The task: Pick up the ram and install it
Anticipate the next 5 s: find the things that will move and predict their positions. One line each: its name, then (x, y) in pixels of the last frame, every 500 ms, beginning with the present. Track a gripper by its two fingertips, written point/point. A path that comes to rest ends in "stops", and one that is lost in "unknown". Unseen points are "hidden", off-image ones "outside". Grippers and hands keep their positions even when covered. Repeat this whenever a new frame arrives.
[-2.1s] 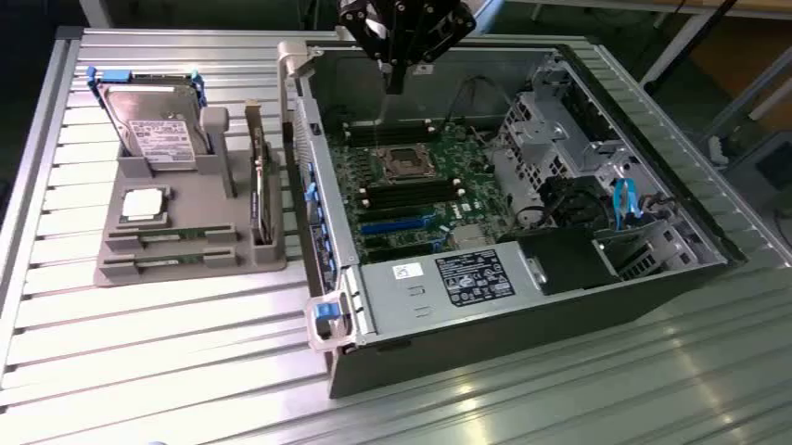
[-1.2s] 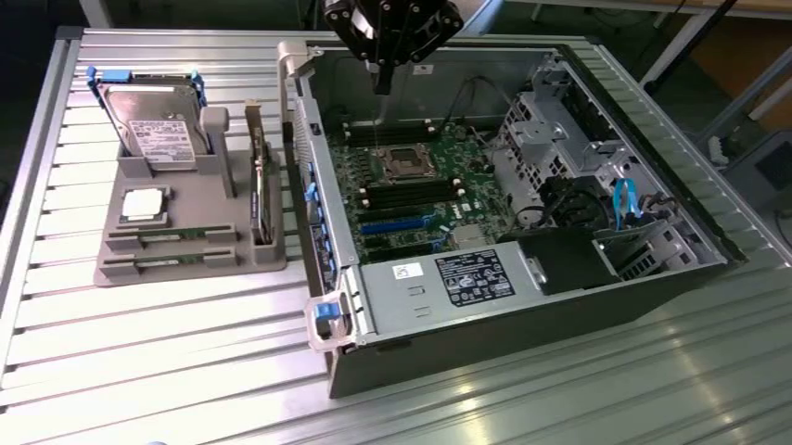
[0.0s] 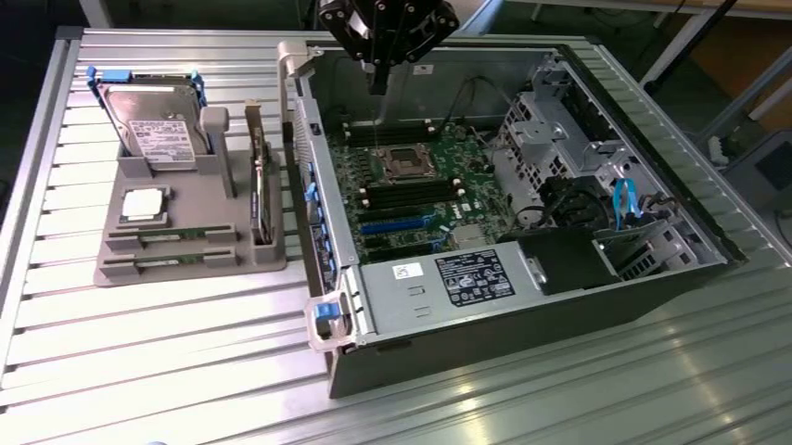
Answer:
robot gripper: (374, 93)/(381, 93) (373, 93)/(380, 93) (371, 93)/(378, 93) (368, 93)/(376, 93) (365, 94)/(372, 94) (357, 94)/(365, 94) (347, 94)/(355, 94) (344, 94)/(352, 94) (337, 94)/(345, 94) (327, 95)/(335, 95) (325, 95)/(333, 95)

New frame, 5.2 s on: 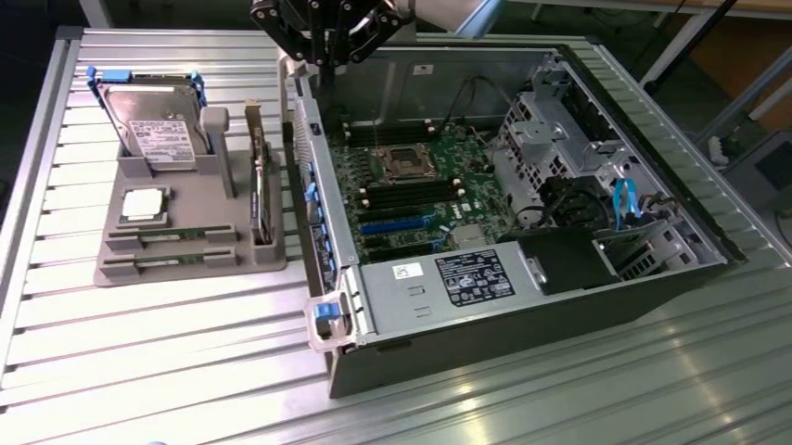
robot gripper: (324, 95)/(332, 95) (319, 95)/(327, 95) (314, 95)/(322, 95) (305, 96)/(312, 96) (295, 96)/(303, 96) (286, 96)/(293, 96) (276, 97)/(284, 97) (266, 98)/(274, 98) (256, 98)/(264, 98) (245, 98)/(252, 98) (229, 98)/(236, 98)

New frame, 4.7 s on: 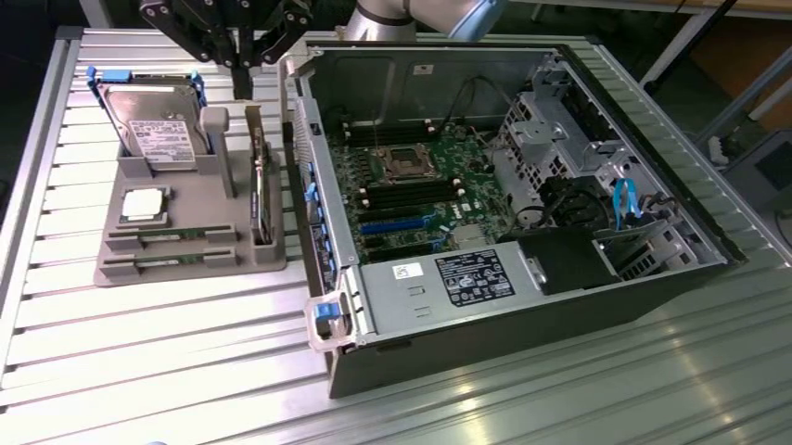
robot gripper: (240, 98)/(247, 98) (221, 98)/(229, 98) (209, 100)/(217, 100) (207, 103)/(214, 103) (208, 112)/(215, 112) (208, 118)/(215, 117) stops

